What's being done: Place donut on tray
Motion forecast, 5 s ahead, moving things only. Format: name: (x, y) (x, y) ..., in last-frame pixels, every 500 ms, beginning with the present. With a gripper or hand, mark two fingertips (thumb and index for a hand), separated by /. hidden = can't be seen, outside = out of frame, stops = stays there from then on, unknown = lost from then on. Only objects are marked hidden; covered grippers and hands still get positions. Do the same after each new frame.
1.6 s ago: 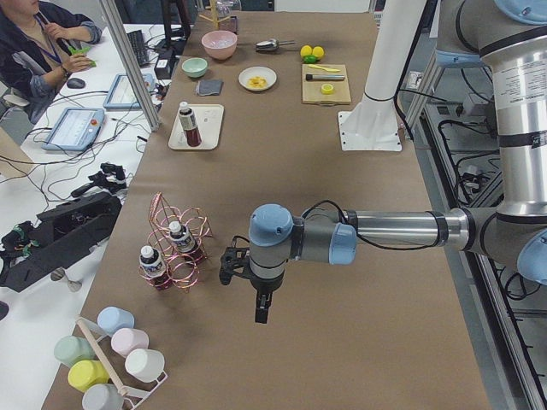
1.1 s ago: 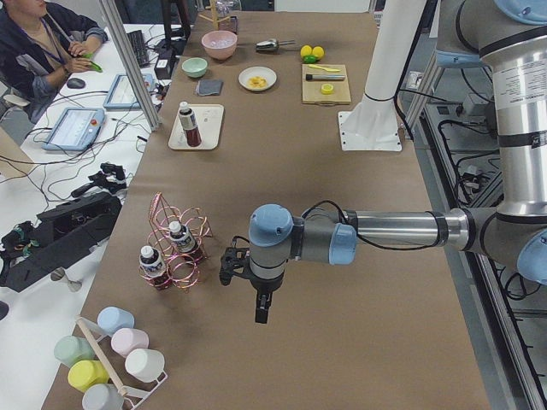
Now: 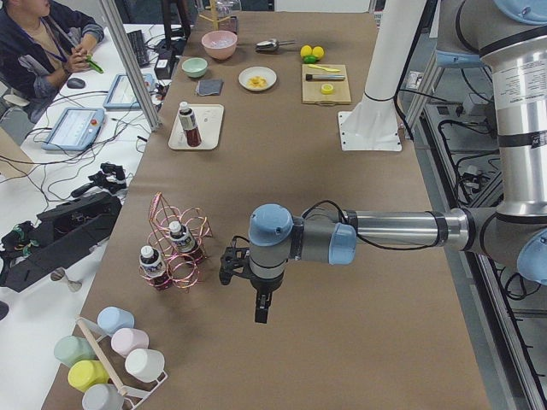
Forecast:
right gripper: (261, 323)/(262, 318) (261, 323)/(262, 318) (262, 324)/(263, 319) (263, 325)/(264, 320) (265, 326)/(266, 321) (266, 326)/(267, 321) (267, 326)/(268, 321) (269, 327)/(270, 322) stops
left gripper: outside outside (261, 28)/(261, 24) (257, 36)/(257, 33) (254, 44)/(254, 41) (251, 54)/(252, 50) (251, 64)/(252, 59) (253, 65)/(254, 62) (256, 67)/(257, 64) stops
hand on the left: (85, 52)/(89, 59) (84, 53)/(89, 58) (83, 52)/(88, 58) (78, 49)/(83, 54) (73, 45)/(78, 50) (58, 29)/(60, 30) (36, 3)/(34, 0) stops

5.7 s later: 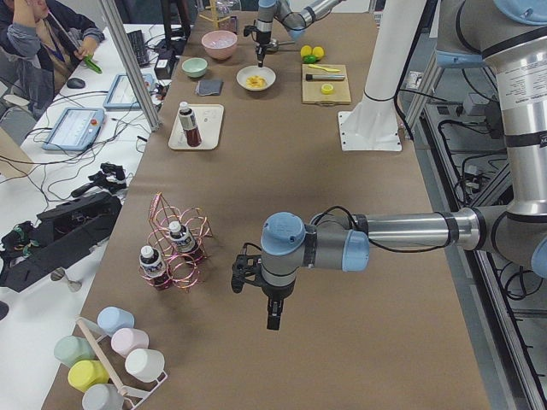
white plate with yellow donut: (256, 78) (241, 83) (227, 89) (214, 96) (206, 105) (204, 110) (202, 114) stops
left gripper: (260, 67)/(261, 66) (248, 72)/(249, 71) (235, 77)/(237, 75) (224, 83)/(227, 82) (216, 92)/(219, 91) (215, 98)/(219, 95) (213, 103)/(219, 99) (216, 97)/(224, 91) (227, 79)/(235, 73) (250, 52)/(253, 47) outside
hand on the left: (33, 5)/(32, 0) (51, 25)/(52, 24) (68, 45)/(72, 48) (79, 58)/(85, 64) (79, 58)/(85, 64) (79, 58)/(84, 64) (79, 57)/(84, 63) (80, 58)/(86, 64) stops

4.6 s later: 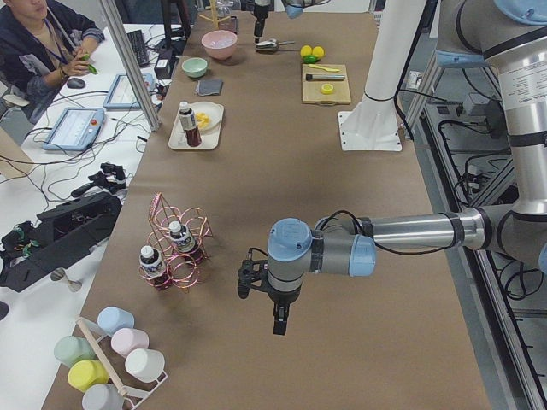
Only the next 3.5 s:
hand on the right: (78, 49)/(75, 56) (78, 49)/(75, 56) (73, 48)/(70, 54) (67, 46)/(63, 52) (60, 45)/(56, 49) (58, 44)/(54, 48) (58, 43)/(54, 47) (60, 38)/(55, 46)

